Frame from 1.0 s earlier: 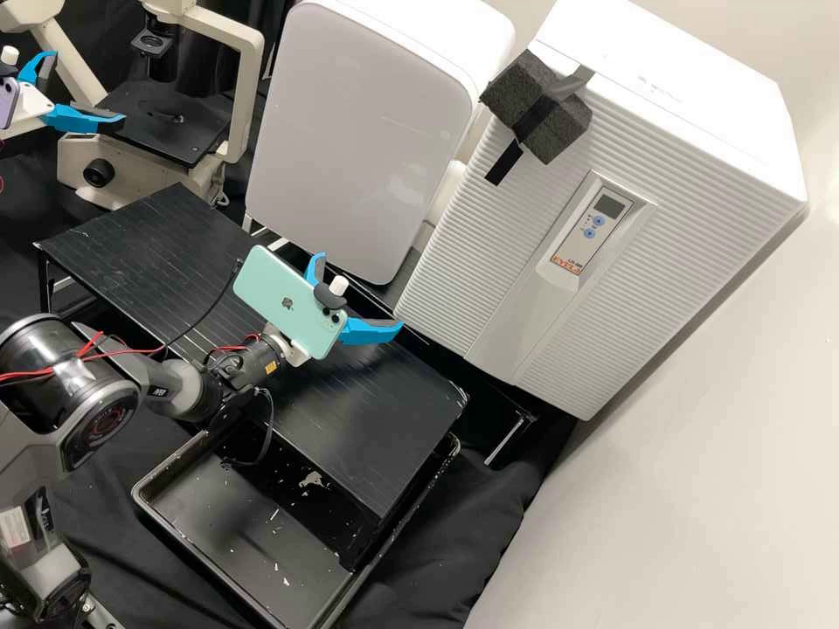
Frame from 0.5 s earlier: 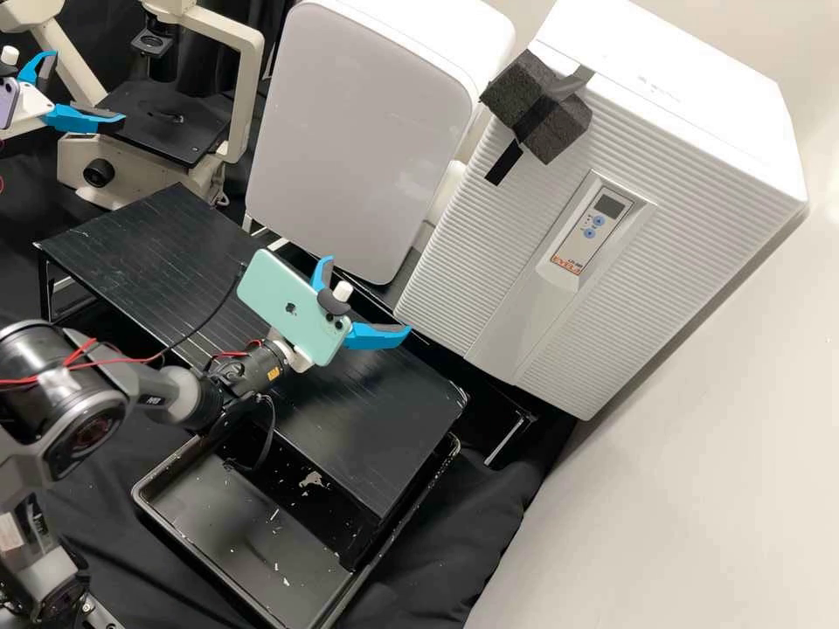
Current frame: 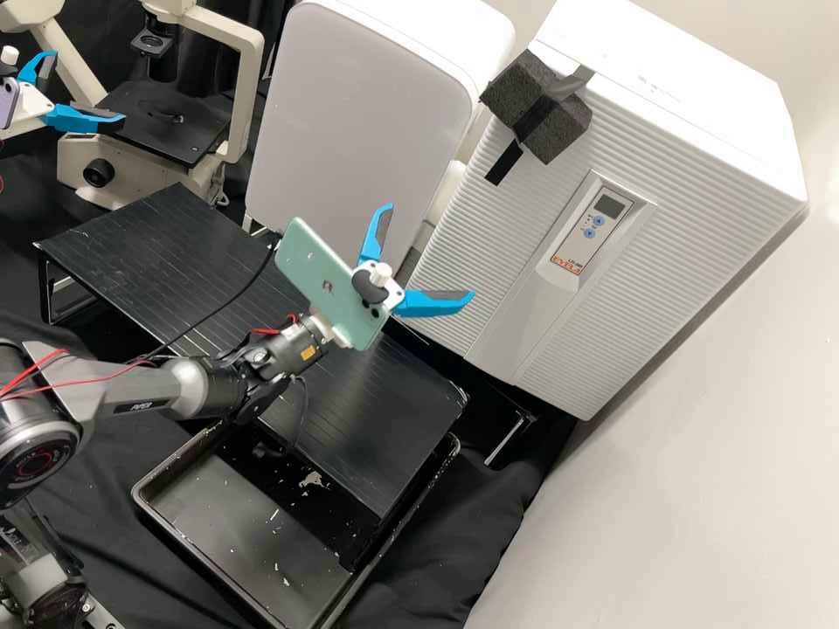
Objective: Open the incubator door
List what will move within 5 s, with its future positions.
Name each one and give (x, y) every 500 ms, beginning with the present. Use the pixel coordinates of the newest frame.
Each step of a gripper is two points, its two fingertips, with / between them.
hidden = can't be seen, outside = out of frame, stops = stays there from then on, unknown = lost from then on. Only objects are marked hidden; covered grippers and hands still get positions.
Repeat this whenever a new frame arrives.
right gripper: (392, 204)/(475, 294) (437, 189)/(514, 280) (442, 180)/(519, 272) (451, 183)/(519, 267) (455, 187)/(515, 260) (455, 187)/(511, 250) (454, 191)/(504, 243) (449, 198)/(491, 240) (442, 184)/(494, 240) (446, 181)/(510, 255) (454, 187)/(510, 254)

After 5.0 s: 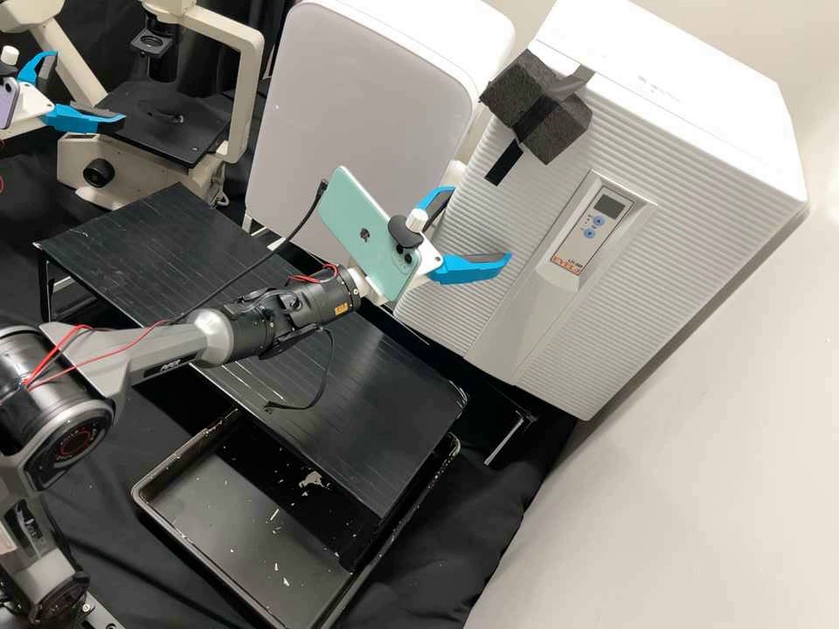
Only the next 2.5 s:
white ribbed incubator door: (578, 241) (578, 241) (578, 241) (578, 247) (577, 256) (577, 266)
right gripper: (454, 187)/(510, 254) (455, 187)/(506, 242) (453, 190)/(501, 241) (449, 205)/(489, 249) (444, 228)/(471, 263) (439, 250)/(454, 278)

